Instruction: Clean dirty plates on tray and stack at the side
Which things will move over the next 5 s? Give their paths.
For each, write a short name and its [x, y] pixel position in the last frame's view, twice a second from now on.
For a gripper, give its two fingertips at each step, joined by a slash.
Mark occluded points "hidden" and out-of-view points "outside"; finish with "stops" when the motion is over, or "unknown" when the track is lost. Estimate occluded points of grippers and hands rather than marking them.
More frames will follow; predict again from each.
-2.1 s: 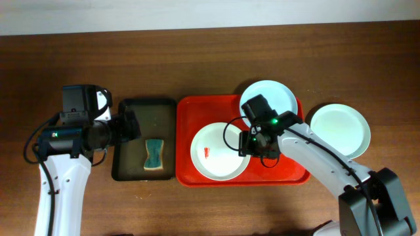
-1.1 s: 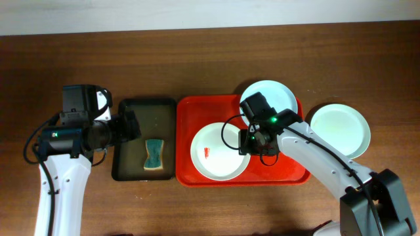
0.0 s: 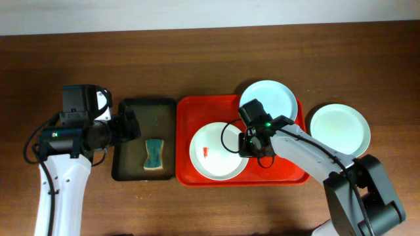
green and yellow sponge: [154, 155] [154, 155] [154, 155] [154, 155] [154, 155] [146, 146] [142, 136] [147, 143] [149, 141] [148, 133] [157, 130]
robot's left gripper: [103, 135]/[137, 124] [103, 135]/[137, 124] [123, 134]/[141, 130] [149, 154]/[160, 153] [150, 155]/[158, 155] [152, 157]/[152, 157] [137, 130]/[137, 130] [148, 143]/[148, 143] [149, 137]/[149, 137] [151, 132]/[151, 132] [161, 126]/[161, 126]

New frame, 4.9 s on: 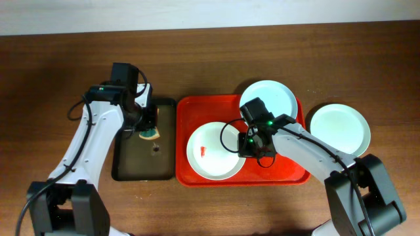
green and yellow sponge: [149, 129] [192, 133] [193, 138] [195, 143] [197, 147] [200, 147] [199, 146] [208, 145] [199, 143] [186, 139] [174, 135]
robot's left gripper: [151, 125]/[151, 125] [193, 132]/[193, 132] [196, 141]/[196, 141] [195, 142]/[195, 142] [204, 147]/[204, 147] [205, 138]/[205, 138] [198, 145]/[198, 145] [213, 148]/[213, 148] [199, 140]/[199, 140] [203, 146]/[203, 146] [175, 132]/[175, 132]
robot's right gripper: [246, 152]/[246, 152] [237, 150]/[243, 151] stops

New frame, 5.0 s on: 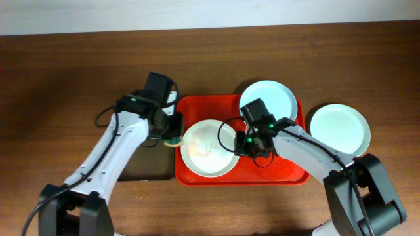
green and yellow sponge: [174, 135] [155, 150] [169, 145] [183, 139] [196, 144] [202, 148] [198, 149] [194, 149] [180, 152] [164, 156] [153, 158]
robot's left gripper: [175, 132]/[175, 132] [155, 149]/[155, 149] [152, 136]/[152, 136] [177, 134]/[177, 134] [210, 146]/[210, 146] [194, 139]/[194, 139] [199, 144]/[199, 144] [199, 141]/[199, 141] [207, 146]/[207, 146] [154, 150]/[154, 150] [129, 146]/[155, 140]

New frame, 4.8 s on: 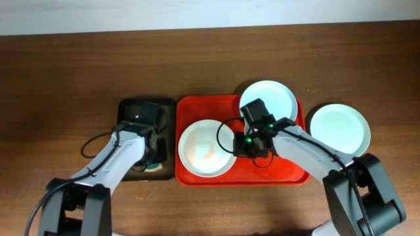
white plate: [207, 148] [207, 148] [207, 148] [207, 148] [207, 148] [207, 148] [208, 148] [201, 140] [179, 117] [159, 103] [149, 98]
robot's left gripper: [146, 158]/[157, 157] [98, 132]/[132, 118] stops
robot's right gripper: [236, 152]/[237, 152] [236, 152]/[237, 152] [236, 151]/[240, 151] [235, 150]/[239, 151] [235, 152]/[239, 152] [232, 149]/[237, 149] [234, 148]/[234, 148] [238, 139]/[238, 139] [223, 109]/[223, 109] [185, 96]/[185, 96] [170, 86]/[170, 86]

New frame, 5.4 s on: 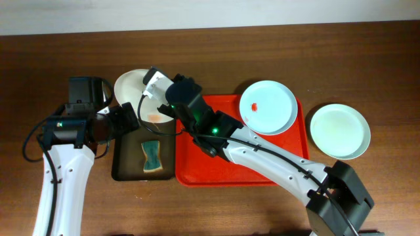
white plate: [145, 96] [146, 85] [141, 87] [196, 93] [261, 100] [326, 113] [340, 130] stops
robot's right gripper: [165, 77]/[165, 77] [165, 66]/[165, 66] [155, 70]/[155, 69] [181, 87]/[182, 87] [260, 92]/[260, 92] [355, 130]/[355, 130] [363, 148]/[371, 157] [307, 121]/[314, 124] [281, 100]/[295, 102] [280, 98]/[293, 98] [292, 100]/[292, 100]

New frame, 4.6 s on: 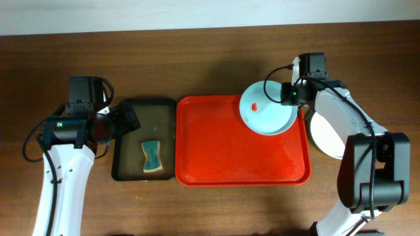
light blue plate: [268, 108] [264, 111] [264, 111] [249, 120] [227, 137] [224, 140] [224, 140] [223, 140] stops
robot's right gripper: [283, 95]/[296, 95] [290, 102]/[290, 102] [287, 100]/[301, 101] [279, 118]/[279, 118] [252, 144]/[253, 144] [239, 141]/[267, 147] [249, 143]/[254, 144] [250, 144]/[251, 144] [250, 143]/[253, 143] [251, 141]/[251, 141] [247, 144]/[248, 144]

